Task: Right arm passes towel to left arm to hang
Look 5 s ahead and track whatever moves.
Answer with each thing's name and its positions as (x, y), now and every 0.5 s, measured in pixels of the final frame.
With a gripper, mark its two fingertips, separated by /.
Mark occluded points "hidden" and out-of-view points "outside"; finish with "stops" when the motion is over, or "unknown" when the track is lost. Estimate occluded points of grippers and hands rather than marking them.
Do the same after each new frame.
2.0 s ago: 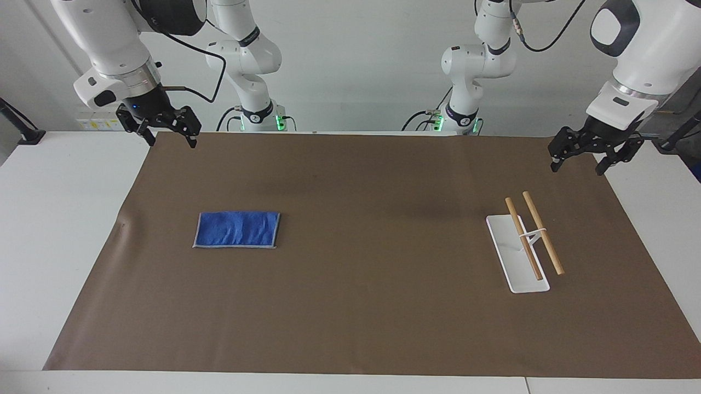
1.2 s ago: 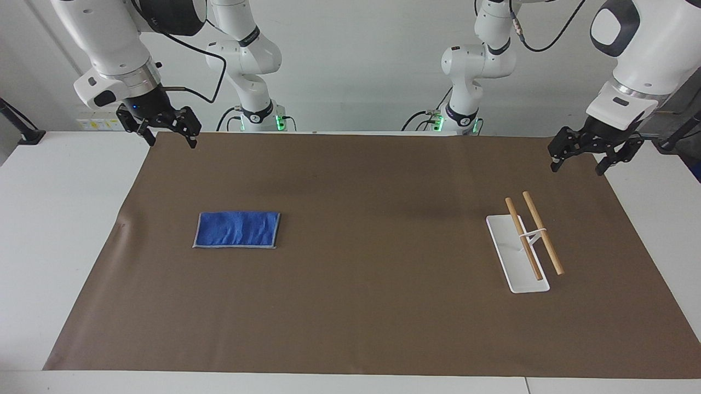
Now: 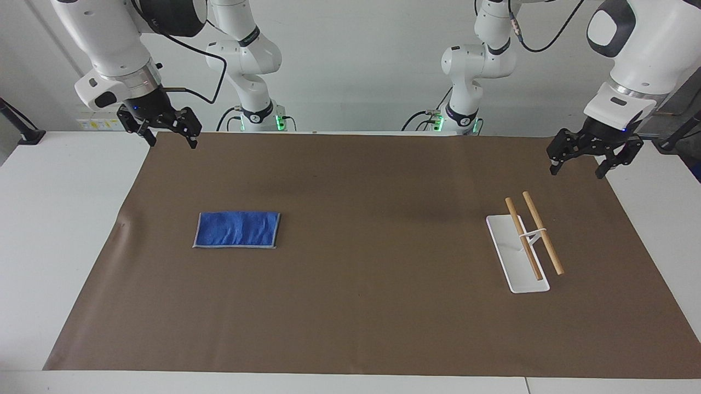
blue towel: (237, 230) (237, 230) (237, 230) (237, 230) (237, 230) (237, 230) (237, 230) (237, 230) (238, 232) (245, 238) (262, 240)
robot's left gripper: (556, 172)/(598, 175) (564, 172)/(606, 174) (572, 171)/(614, 172) (572, 171)/(613, 172) (569, 170)/(610, 171) (566, 168)/(606, 169) (563, 169)/(603, 170) (569, 169)/(609, 169) stops
robot's right gripper: (155, 143)/(193, 146) (153, 146)/(191, 148) (152, 146)/(191, 148) (152, 153)/(191, 155) (176, 192)/(213, 192) (199, 222)/(232, 221) (206, 226)/(237, 225) (213, 231)/(242, 228) (222, 233)/(235, 232) (233, 235)/(234, 235) (252, 229)/(253, 229)

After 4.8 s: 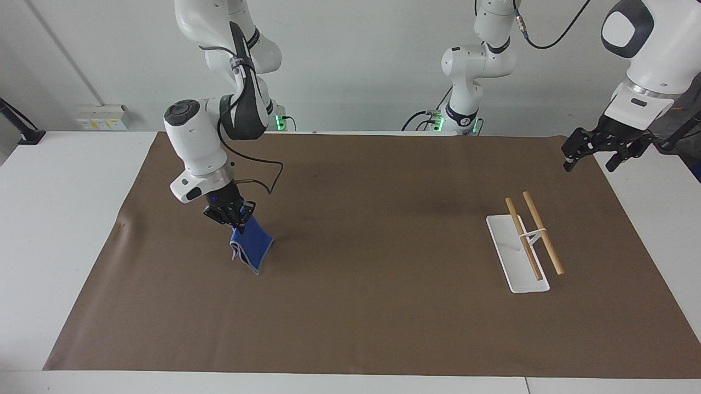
blue towel: (251, 243) (287, 233) (339, 223) (385, 217) (410, 215) (412, 216) (413, 216) (416, 214) (419, 215) (421, 218) (457, 233)
robot's left gripper: (570, 169)/(609, 168) (567, 173)/(598, 163) (562, 189)/(576, 171) (545, 212)/(534, 192) (510, 221)/(493, 204) (485, 229)/(467, 213) (463, 228)/(447, 213) (447, 231)/(436, 218) (445, 230)/(443, 228) (451, 231)/(451, 231) (482, 239)/(483, 239)
robot's right gripper: (241, 231)/(242, 231) (272, 225)/(273, 225) (330, 217)/(330, 217) (379, 211)/(379, 211) (398, 212)/(399, 213) (399, 213)/(399, 214) (400, 213)/(400, 214) (405, 210)/(405, 210) (404, 211)/(404, 211) (404, 212)/(404, 213) (375, 225)/(381, 228)

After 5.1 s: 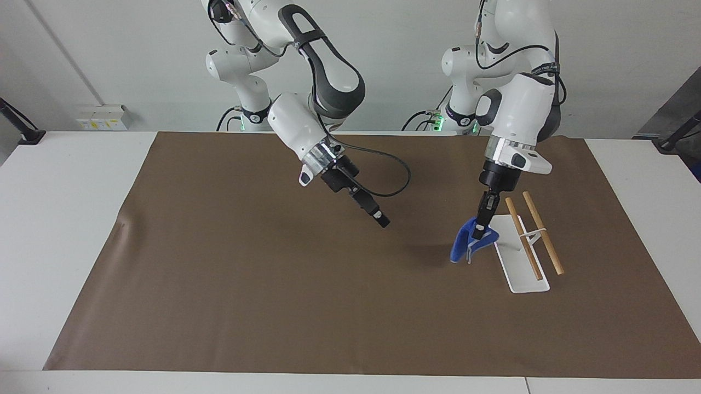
blue towel: (472, 240) (510, 249) (534, 252) (560, 236) (552, 236) (546, 238) (535, 238) (535, 238) stops
robot's left gripper: (496, 242)/(496, 241) (530, 245)/(530, 244) (579, 238)/(579, 238) (608, 220)/(608, 219) (596, 225)/(596, 224) (588, 238)/(588, 238) (577, 244)/(577, 244) (572, 252)/(572, 252) (589, 259)/(585, 243) (600, 250)/(605, 229) (570, 203)/(593, 191)
robot's right gripper: (357, 232)/(365, 234) (292, 258)/(317, 254) (243, 263)/(278, 256) (209, 236)/(246, 231) (194, 207)/(228, 209) (173, 187)/(207, 190) (157, 159)/(195, 161) (160, 148)/(198, 150) (164, 148)/(201, 151) stops

